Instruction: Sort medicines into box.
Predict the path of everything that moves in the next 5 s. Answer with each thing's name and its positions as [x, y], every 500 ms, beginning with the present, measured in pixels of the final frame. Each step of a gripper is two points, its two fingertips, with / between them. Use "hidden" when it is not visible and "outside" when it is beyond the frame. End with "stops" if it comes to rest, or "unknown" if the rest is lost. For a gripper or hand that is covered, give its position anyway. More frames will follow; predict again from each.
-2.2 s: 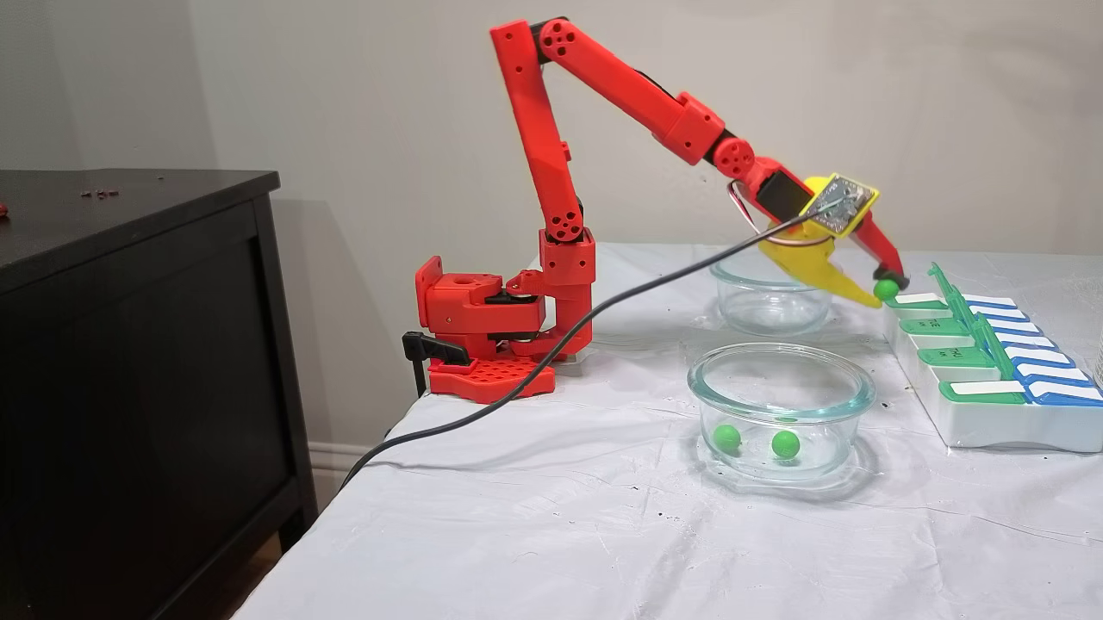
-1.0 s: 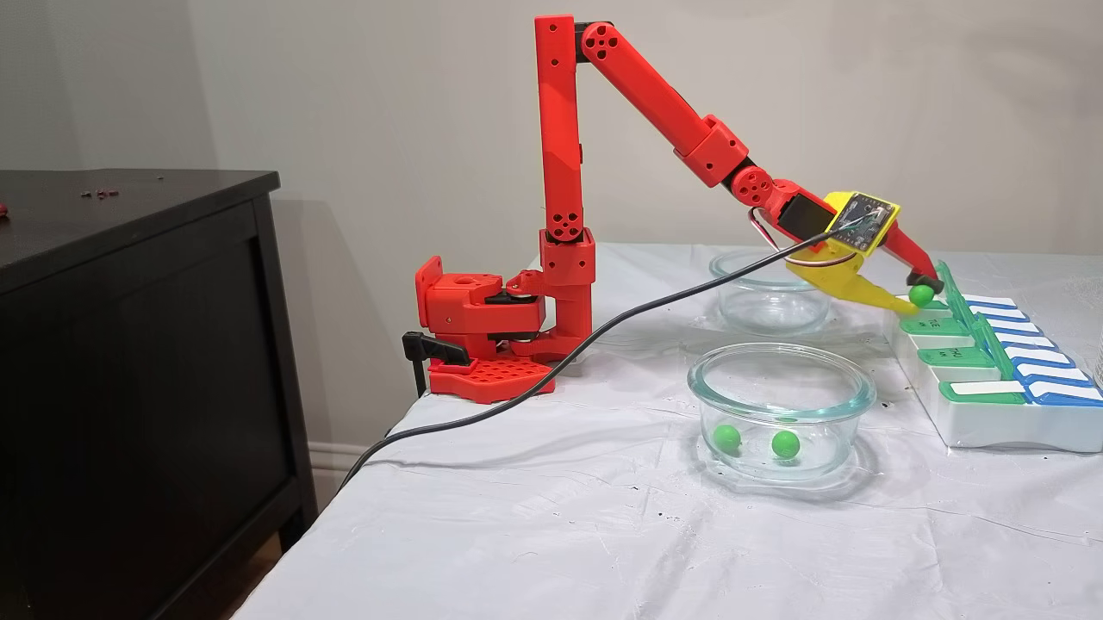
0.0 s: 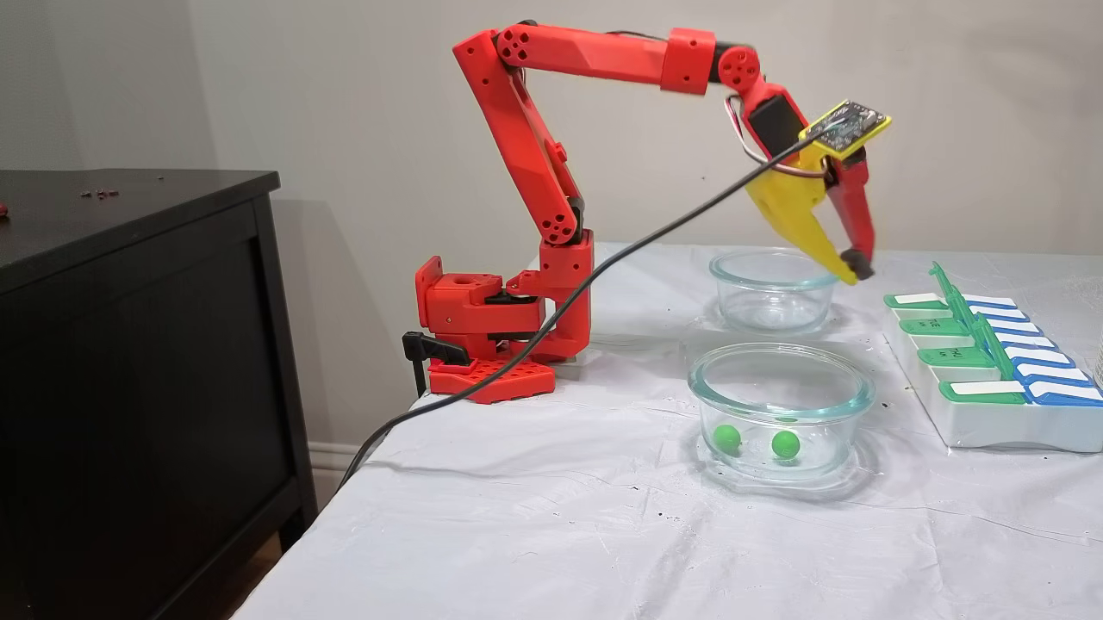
green ball: [784, 444] [784, 444] [784, 444] [784, 444] [784, 444] [784, 444] [784, 444] [784, 444] [784, 444] [776, 447] [757, 453]
yellow and red gripper: [855, 284]/[865, 277] [795, 347]/[809, 345] [753, 384]/[769, 384] [739, 403]/[776, 399] [724, 418]/[761, 410] [732, 434]/[769, 418] [736, 449]/[761, 425] [730, 452]/[749, 425] [730, 452]/[737, 424] [728, 453]/[728, 424] [726, 454]/[722, 424]

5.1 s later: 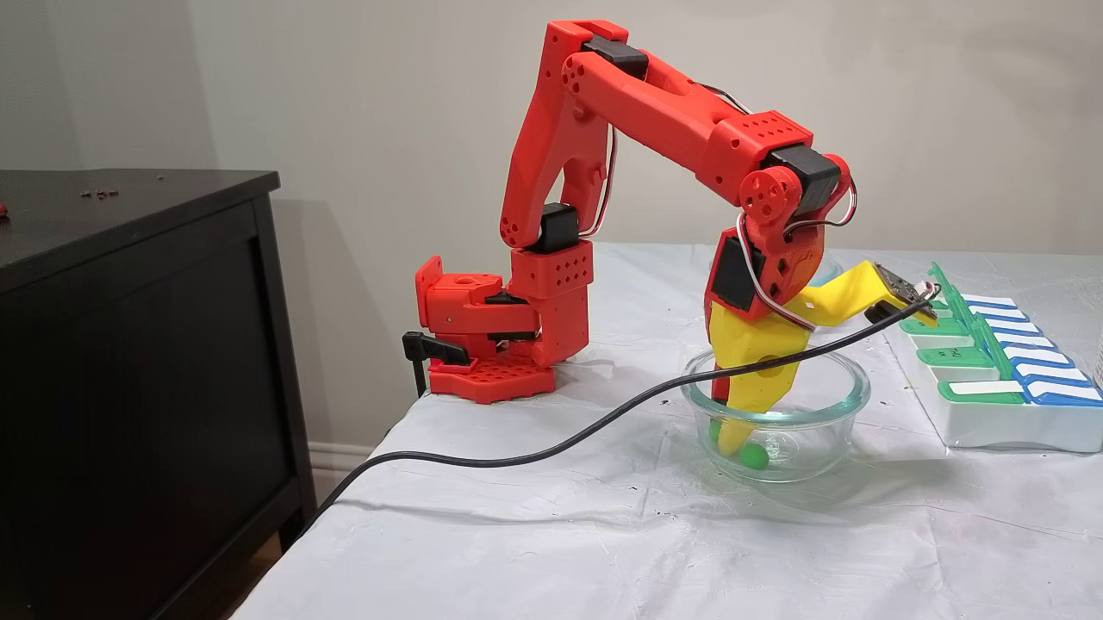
green ball: [722, 432] [717, 429] [717, 427] [774, 360] [828, 342] [881, 324] [919, 314] [932, 316] [945, 315] [935, 299] [923, 295]
yellow and red gripper: [726, 455]/[720, 424] [719, 449]/[715, 424] [714, 448]/[719, 424] [765, 377]/[786, 367] [821, 359]/[841, 345] [877, 341]/[896, 323] [915, 332]/[934, 311] [926, 334]/[948, 313] [939, 333]/[961, 313] [930, 316]/[950, 296] [918, 312]/[937, 292]

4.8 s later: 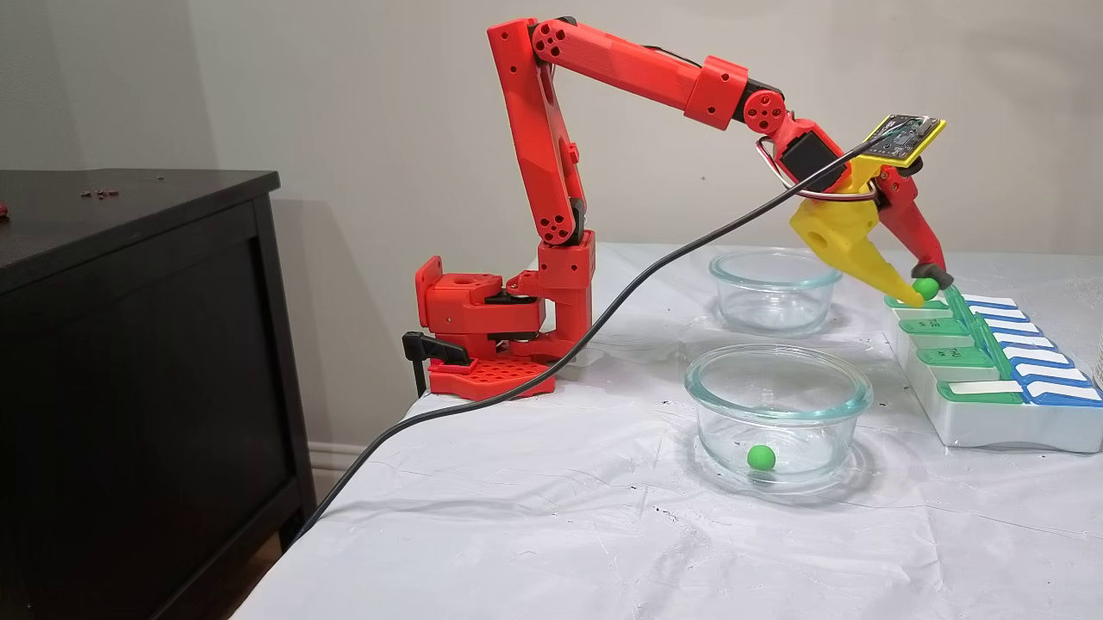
green ball: [926, 288] [919, 307] [932, 329] hidden hidden hidden hidden hidden hidden hidden hidden
green ball: [760, 456] [760, 456] [760, 456] [760, 456] [760, 456] [760, 456] [760, 456] [767, 456] [801, 456] stops
yellow and red gripper: [920, 305]/[939, 284] [913, 324]/[932, 303] [929, 346]/[946, 325] [909, 338]/[924, 323] [889, 329]/[901, 320] [820, 338]/[834, 332] [757, 417]/[791, 412] [746, 446]/[802, 439] [769, 462]/[820, 453] [784, 470]/[820, 458] [791, 472]/[819, 460]

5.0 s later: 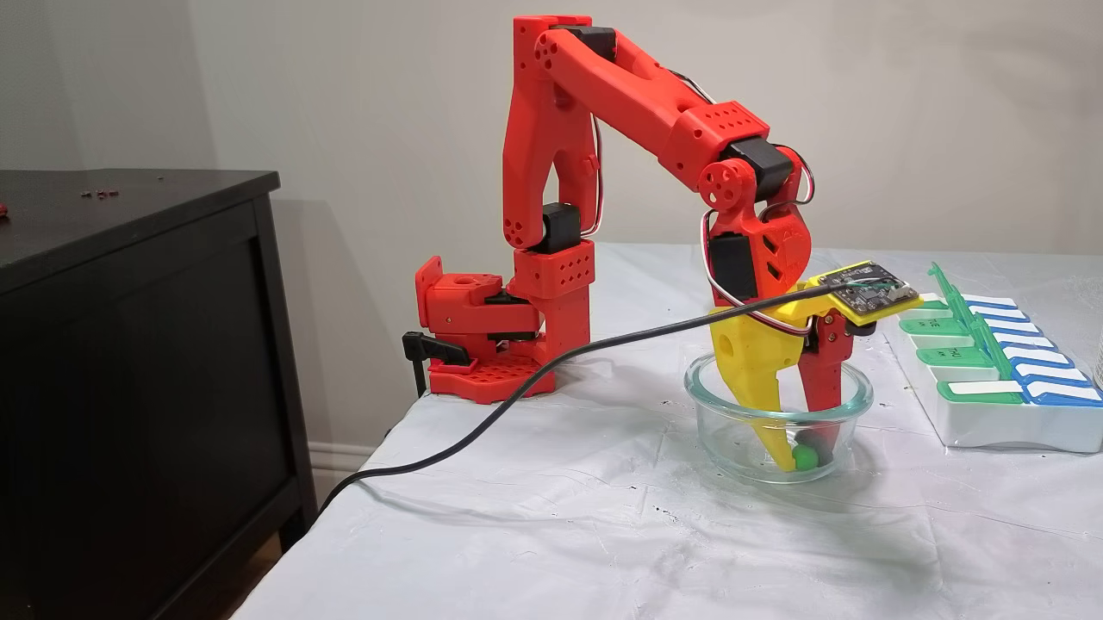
green ball: [803, 456] [809, 376] [915, 302] [947, 333] hidden hidden hidden hidden hidden hidden hidden
yellow and red gripper: [791, 472]/[819, 460] [796, 391]/[823, 381] [907, 320]/[930, 300] [940, 350]/[962, 330] [954, 367]/[977, 347] [970, 364]/[996, 342] [968, 320]/[986, 305] [962, 262]/[972, 253] [967, 210]/[974, 200] [975, 255]/[982, 248] [948, 273]/[955, 267]

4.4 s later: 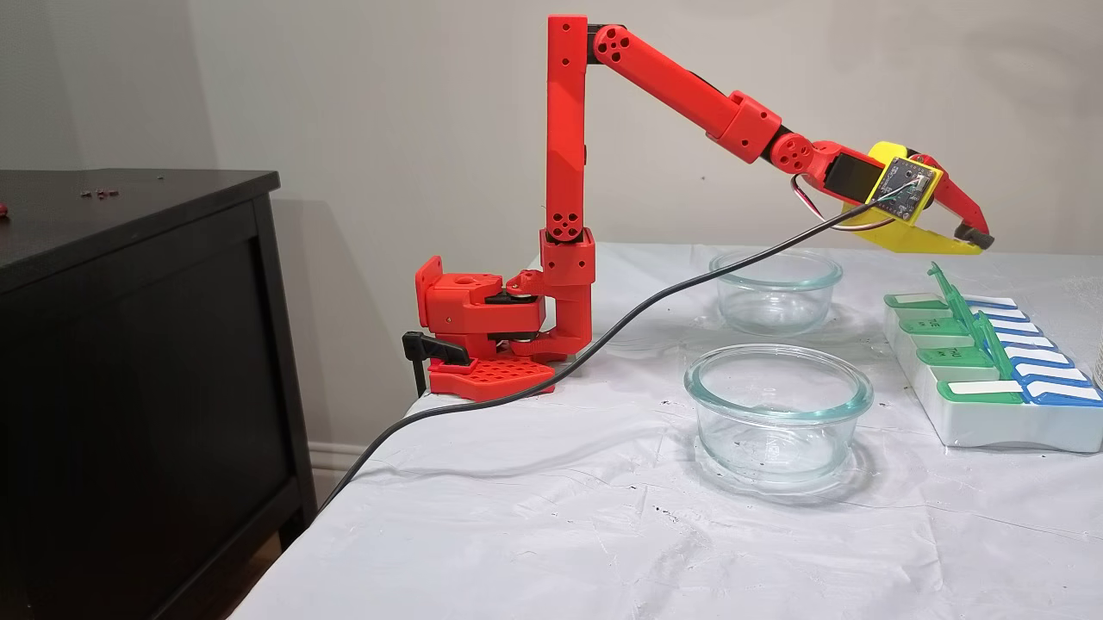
green pillbox lid: [944, 286] [937, 293] [929, 301] [922, 308] stops
green pillbox lid: [963, 312] [963, 312] [963, 312] [963, 312] [963, 312] [963, 312] [958, 317] [945, 329] [940, 336] stops
yellow and red gripper: [981, 251]/[988, 245] [953, 269]/[961, 263] [926, 287]/[934, 281] [898, 305]/[907, 300] [905, 310]/[915, 305] [982, 277]/[993, 270] [953, 307]/[963, 300] [924, 320]/[935, 314] [904, 333]/[916, 328] [857, 362]/[870, 358] [922, 301]/[934, 296]

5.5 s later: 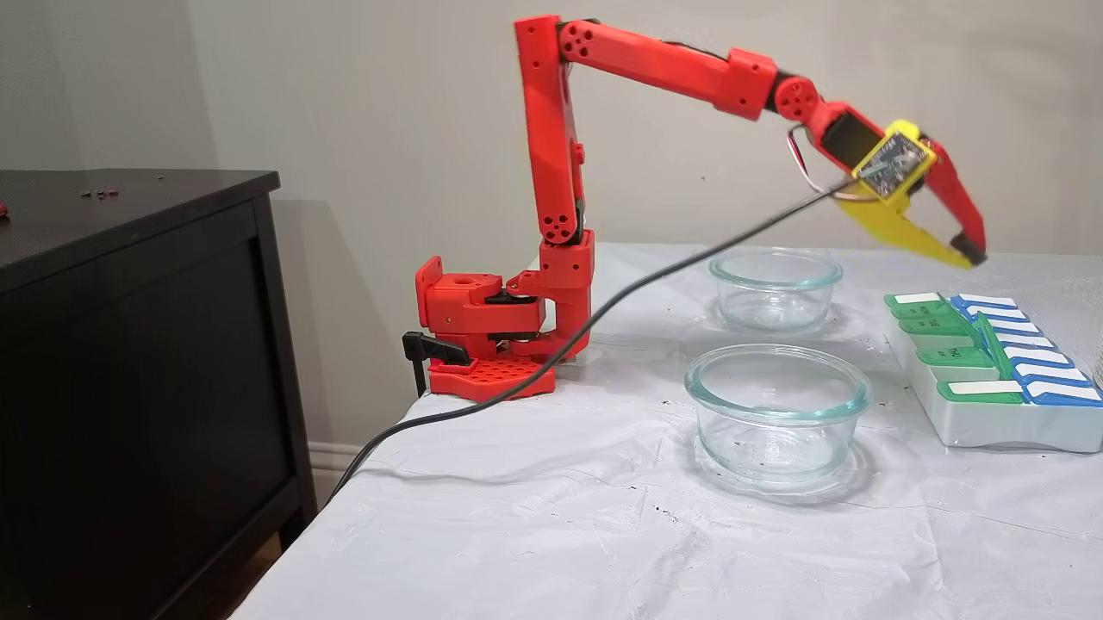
yellow and red gripper: [969, 269]/[979, 262] [950, 300]/[961, 294] [931, 331]/[943, 325] [936, 331]/[947, 325] [941, 331]/[951, 325] [946, 334]/[956, 327] [951, 345]/[962, 338] [951, 354]/[963, 347] [960, 315]/[972, 308] [962, 285]/[974, 278] [941, 294]/[953, 287]

